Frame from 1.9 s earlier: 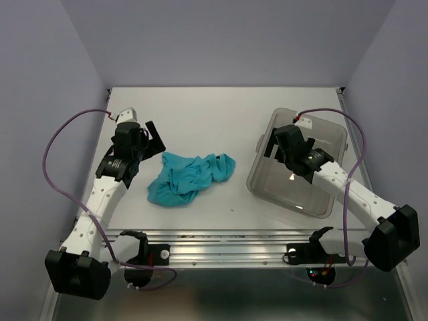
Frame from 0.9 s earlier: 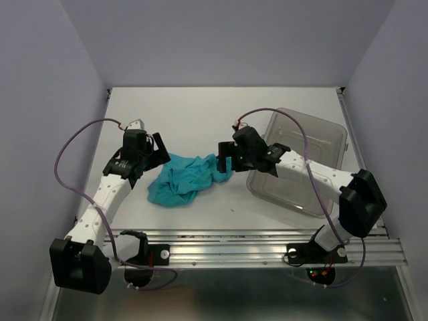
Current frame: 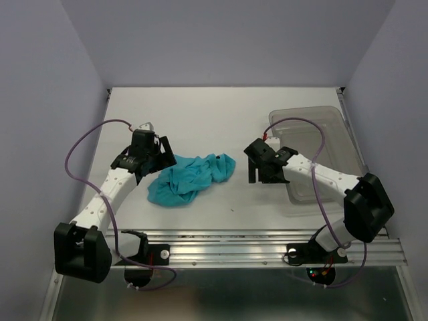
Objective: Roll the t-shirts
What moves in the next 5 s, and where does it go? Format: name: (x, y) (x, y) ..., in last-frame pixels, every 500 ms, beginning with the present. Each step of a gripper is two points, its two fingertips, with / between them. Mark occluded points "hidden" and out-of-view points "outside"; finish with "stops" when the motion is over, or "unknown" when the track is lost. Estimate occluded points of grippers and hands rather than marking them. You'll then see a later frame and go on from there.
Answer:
turquoise t-shirt: (187, 177) (187, 177) (186, 165) (188, 157) (193, 159) (198, 160) (198, 160) (198, 160) (208, 163) (225, 174) (222, 177)
robot's left gripper: (156, 167)/(175, 160) (169, 174)/(179, 170) (176, 171)/(176, 171) (143, 80)/(143, 80) (137, 99)/(137, 99) (148, 157)/(163, 150) (153, 155)/(167, 148) (160, 179)/(170, 173) (198, 183)/(198, 183) (225, 193)/(242, 193) (171, 155)/(174, 153)
robot's right gripper: (257, 180)/(280, 179) (225, 173)/(245, 172) (222, 169)/(222, 169) (213, 110)/(213, 110) (238, 106)/(238, 106) (244, 169)/(257, 169) (227, 176)/(240, 175) (225, 176)/(239, 175) (239, 160)/(256, 161) (268, 139)/(286, 142) (269, 148)/(287, 151)

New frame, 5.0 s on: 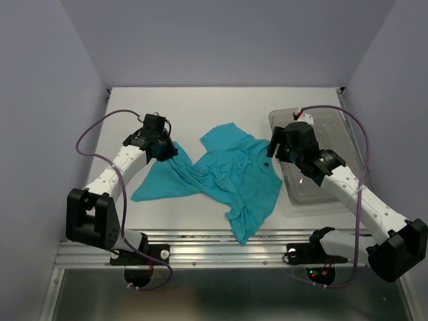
turquoise t-shirt: (222, 177) (222, 177) (222, 177) (222, 177) (220, 176) (214, 169) (202, 149) (205, 142) (209, 139) (209, 139) (197, 132)
robot's left gripper: (174, 156)/(178, 154) (157, 160)/(165, 155) (156, 150)/(164, 145) (162, 149)/(162, 149) (154, 130)/(154, 130) (149, 135)/(149, 135) (146, 104)/(146, 104) (143, 118)/(143, 118) (145, 153)/(145, 153) (145, 153)/(145, 153) (143, 130)/(143, 130)
robot's right gripper: (269, 147)/(287, 150) (269, 150)/(287, 154) (267, 153)/(285, 156) (266, 155)/(284, 158) (257, 176)/(274, 177) (252, 181)/(258, 181) (238, 141)/(246, 141) (232, 140)/(244, 139) (245, 182)/(263, 186) (241, 178)/(248, 181) (238, 138)/(238, 138)

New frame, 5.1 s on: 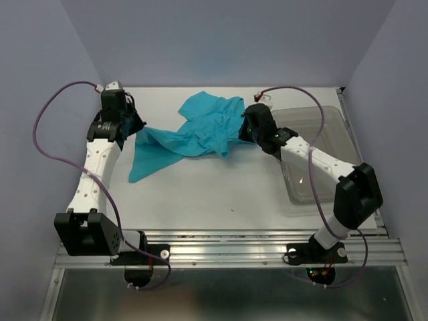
turquoise t-shirt: (195, 130) (210, 139) (214, 145) (216, 148) (216, 148) (212, 147) (190, 138) (205, 125) (199, 135) (201, 157) (202, 164)
robot's left gripper: (141, 123)/(141, 123) (137, 167)/(137, 167) (138, 168)/(138, 168) (137, 165)/(137, 165) (136, 165)/(136, 165) (135, 160)/(135, 160) (118, 112)/(118, 112) (88, 67)/(88, 67) (39, 78)/(39, 78) (85, 92)/(85, 92) (126, 113)/(126, 113)
robot's right gripper: (242, 130)/(242, 130) (269, 172)/(270, 172) (259, 176)/(271, 179) (258, 188)/(274, 195) (262, 186)/(270, 190) (263, 180)/(263, 180) (262, 119)/(262, 119) (287, 64)/(287, 64) (322, 59)/(322, 59) (283, 68)/(283, 68) (246, 99)/(246, 99)

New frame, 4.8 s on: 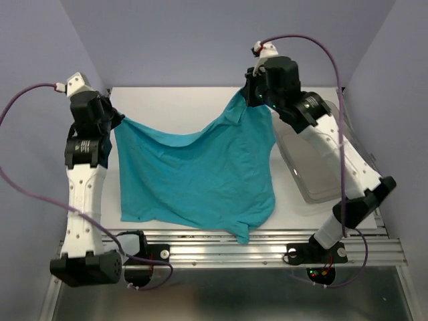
turquoise t-shirt: (202, 171) (201, 153) (200, 136) (201, 110) (212, 130) (204, 171) (195, 185) (196, 166) (194, 156) stops
robot's left gripper: (115, 109)/(115, 109) (129, 114)/(129, 114) (122, 90)/(122, 90) (85, 54)/(85, 54) (46, 65)/(46, 65) (76, 83)/(76, 83) (123, 106)/(123, 106) (131, 97)/(131, 97) stops
robot's right gripper: (244, 89)/(244, 89) (247, 97)/(247, 97) (250, 85)/(250, 85) (289, 54)/(289, 54) (348, 70)/(348, 70) (318, 91)/(318, 91) (259, 122)/(259, 122) (251, 110)/(251, 110) (252, 102)/(252, 102) (252, 116)/(252, 116) (250, 129)/(250, 129)

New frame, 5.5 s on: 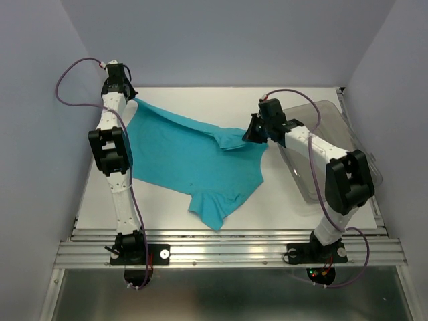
robot's left gripper: (130, 97)/(130, 97) (130, 98)/(130, 98) (131, 116)/(131, 116) (129, 116)/(129, 116) (126, 108)/(126, 108) (127, 116)/(127, 116) (121, 119)/(135, 111) (140, 112)/(155, 105) (143, 123)/(157, 116) (143, 125)/(157, 118) (140, 128)/(154, 122)
robot's right gripper: (243, 139)/(243, 139) (240, 149)/(240, 149) (240, 160)/(240, 160) (242, 160)/(242, 160) (243, 157)/(243, 157) (242, 163)/(242, 163) (244, 174)/(255, 177) (239, 167)/(250, 170) (241, 172)/(243, 173) (237, 169)/(237, 169) (231, 167)/(231, 167)

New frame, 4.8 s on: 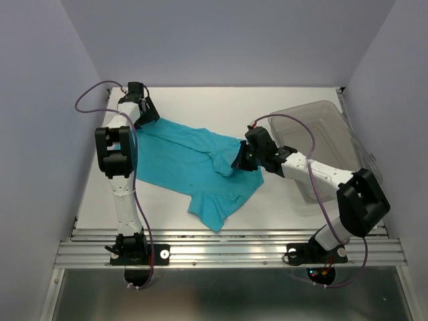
robot's left gripper: (141, 128)/(155, 121) (140, 129)/(154, 122) (140, 128)/(154, 122) (141, 128)/(154, 122) (141, 128)/(155, 122) (141, 129)/(155, 122) (141, 129)/(155, 122) (141, 129)/(155, 122) (141, 129)/(155, 122) (141, 129)/(155, 122) (131, 132)/(145, 125)
robot's right gripper: (232, 166)/(232, 166) (228, 170)/(228, 170) (229, 169)/(229, 169) (229, 173)/(233, 174) (229, 176)/(237, 175) (207, 176)/(215, 173) (213, 176)/(213, 176) (205, 176)/(210, 174) (214, 171)/(224, 168) (240, 159)/(249, 159) (246, 157)/(254, 157)

